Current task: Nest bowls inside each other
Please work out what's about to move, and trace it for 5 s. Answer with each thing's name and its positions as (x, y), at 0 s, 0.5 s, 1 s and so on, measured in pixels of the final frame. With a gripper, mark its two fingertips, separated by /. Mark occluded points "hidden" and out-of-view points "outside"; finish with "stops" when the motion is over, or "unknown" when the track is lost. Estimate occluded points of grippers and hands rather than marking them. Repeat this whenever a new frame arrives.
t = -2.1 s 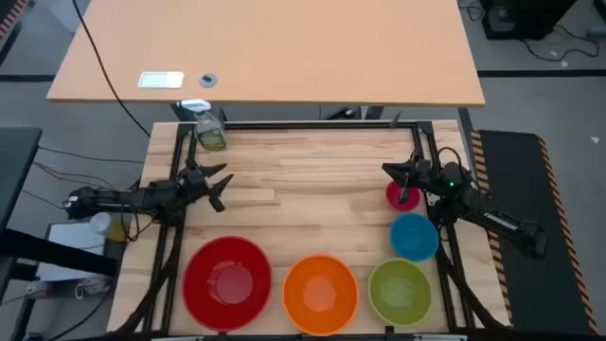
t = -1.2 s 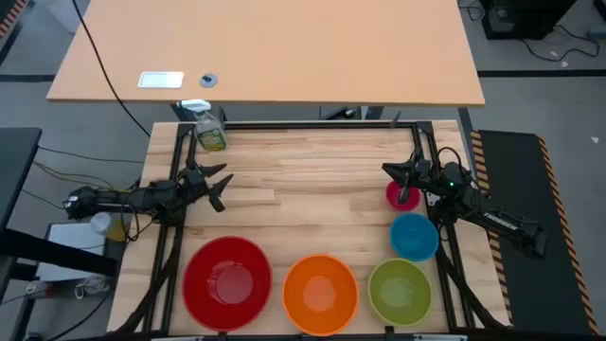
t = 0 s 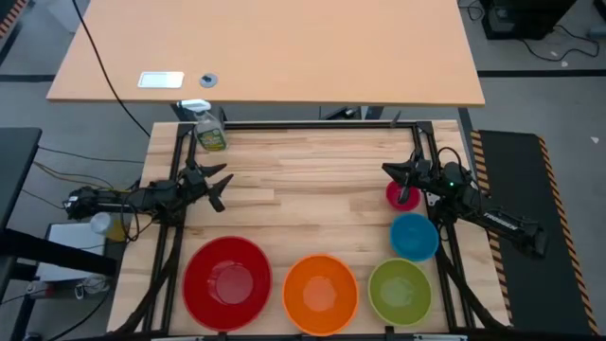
robot's left gripper: (227, 165)/(233, 175) (227, 165)/(233, 175) (227, 165)/(233, 175) (227, 165)/(233, 174) (225, 162)/(223, 162) (220, 156)/(216, 156) (218, 157)/(214, 161) (224, 159)/(229, 167) (230, 168)/(233, 177) (232, 177)/(232, 187) (230, 179)/(225, 190)
robot's right gripper: (382, 165)/(383, 164) (382, 165)/(383, 164) (382, 165)/(383, 164) (382, 165)/(383, 164) (399, 147)/(399, 145) (354, 134)/(354, 133) (300, 152)/(300, 151) (302, 224)/(302, 222) (313, 258)/(314, 247) (322, 262)/(324, 252) (324, 259)/(324, 259)

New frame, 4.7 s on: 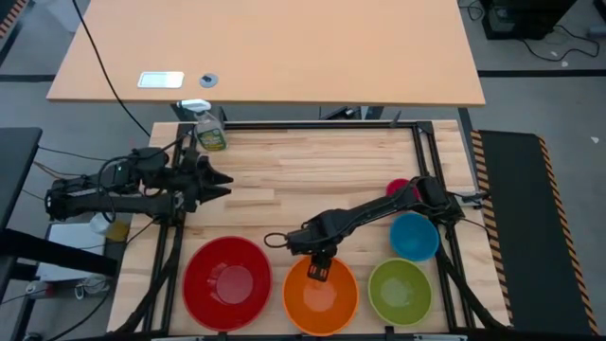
red bowl: (227, 283) (222, 282) (222, 283) (223, 283) (229, 282) (240, 281) stops
orange bowl: (321, 295) (307, 280) (256, 263) (240, 272) (233, 278) (238, 278) stops
green bowl: (401, 292) (401, 292) (401, 292) (401, 292) (401, 292) (401, 292) (401, 292) (401, 292) (401, 292) (398, 294) (388, 301)
robot's left gripper: (233, 181)/(230, 192) (226, 175)/(219, 187) (213, 162)/(201, 175) (200, 154)/(186, 168) (207, 164)/(197, 177) (208, 165)/(199, 179) (212, 167)/(206, 180) (228, 172)/(224, 184) (233, 171)/(230, 184) (233, 168)/(232, 181) (233, 166)/(232, 179)
robot's right gripper: (322, 264)/(324, 258) (323, 252)/(324, 251) (275, 237)/(276, 236) (242, 242)/(243, 242) (252, 251)/(253, 250) (252, 251)/(259, 241) (284, 222)/(292, 210) (338, 247)/(337, 233) (388, 260)/(384, 247) (391, 270)/(387, 259) (379, 271)/(379, 270)

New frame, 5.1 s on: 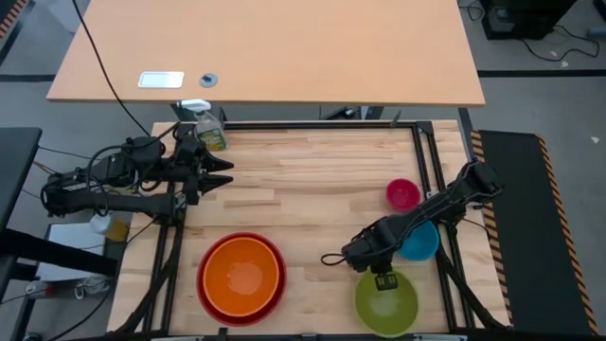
green bowl: (386, 302) (334, 291) (282, 279) (241, 271) stops
blue bowl: (414, 237) (414, 237) (414, 237) (414, 237) (414, 237) (414, 237) (414, 237) (414, 237) (414, 239) (398, 249) (349, 261)
robot's left gripper: (233, 166)/(232, 179) (233, 163)/(231, 175) (230, 158)/(225, 170) (228, 158)/(221, 170) (223, 160)/(215, 172) (226, 167)/(221, 179) (226, 166)/(222, 179) (227, 160)/(225, 172) (226, 155)/(226, 167) (226, 153)/(226, 164) (228, 152)/(229, 162)
robot's right gripper: (378, 272)/(378, 271) (352, 271)/(352, 270) (295, 237)/(295, 236) (254, 240)/(254, 239) (262, 252)/(264, 245) (301, 216)/(306, 205) (365, 219)/(364, 208) (405, 221)/(398, 212) (402, 230)/(396, 222) (387, 237)/(387, 237) (344, 239)/(344, 239)

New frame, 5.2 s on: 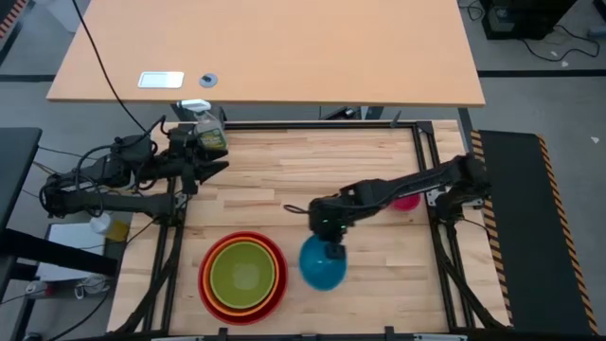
blue bowl: (323, 262) (275, 260) (240, 259) (242, 263) (248, 269) (254, 273) (256, 272) stops
robot's left gripper: (228, 153)/(229, 164) (228, 160)/(224, 172) (219, 159)/(209, 173) (216, 162)/(203, 177) (220, 166)/(209, 180) (223, 170)/(213, 183) (228, 178)/(221, 191) (228, 173)/(223, 186) (229, 171)/(226, 183) (237, 212)/(236, 226) (241, 224)/(244, 239)
robot's right gripper: (322, 240)/(322, 240) (277, 238)/(278, 238) (247, 238)/(247, 238) (242, 247)/(242, 246) (255, 248)/(255, 248) (258, 250)/(258, 250) (260, 251)/(261, 245) (273, 238)/(276, 224) (307, 205)/(309, 190) (310, 198)/(314, 185) (316, 178)/(322, 164)

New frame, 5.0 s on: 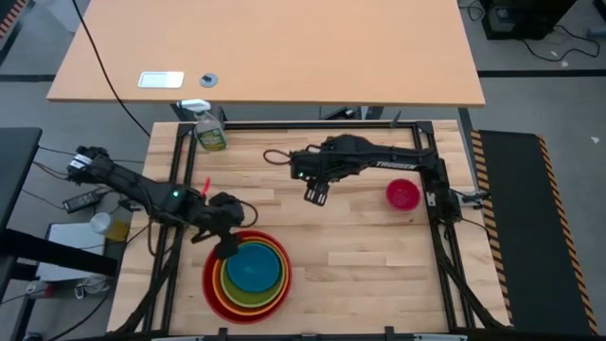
small pink bowl: (403, 195) (403, 195) (403, 195) (403, 195) (403, 195) (403, 195) (403, 195) (397, 199) (369, 211) (336, 224) (302, 238)
robot's left gripper: (240, 223)/(243, 239) (245, 229)/(248, 244) (245, 227)/(247, 243) (247, 212)/(248, 230) (264, 192)/(268, 209) (274, 173)/(279, 189) (267, 178)/(271, 193) (256, 174)/(261, 189) (253, 167)/(259, 182) (254, 170)/(258, 185) (253, 174)/(256, 189)
robot's right gripper: (316, 179)/(321, 166) (321, 164)/(327, 152) (333, 177)/(338, 165) (343, 165)/(349, 154) (376, 182)/(383, 173) (401, 186)/(405, 175) (399, 185)/(399, 175) (395, 188)/(395, 186) (388, 194)/(388, 194) (346, 211)/(346, 210) (313, 224)/(314, 224)

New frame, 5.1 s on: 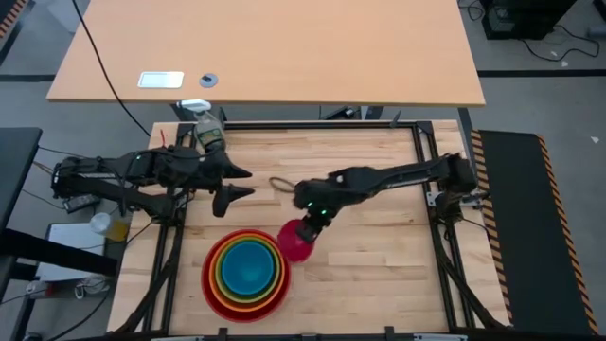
small pink bowl: (295, 241) (278, 252) (260, 263) (255, 266) (250, 269) stops
robot's left gripper: (251, 175)/(254, 190) (235, 171)/(234, 186) (228, 171)/(227, 185) (227, 172)/(227, 187) (224, 182)/(224, 196) (213, 162)/(212, 178) (222, 165)/(221, 177) (217, 162)/(216, 169) (225, 169)/(224, 172) (234, 180)/(234, 182) (236, 181)/(237, 187)
robot's right gripper: (306, 230)/(307, 230) (258, 238)/(259, 237) (257, 251)/(257, 250) (262, 254)/(263, 247) (281, 227)/(284, 215) (302, 195)/(306, 186) (337, 178)/(340, 173) (366, 172)/(369, 169) (370, 178)/(371, 177) stops

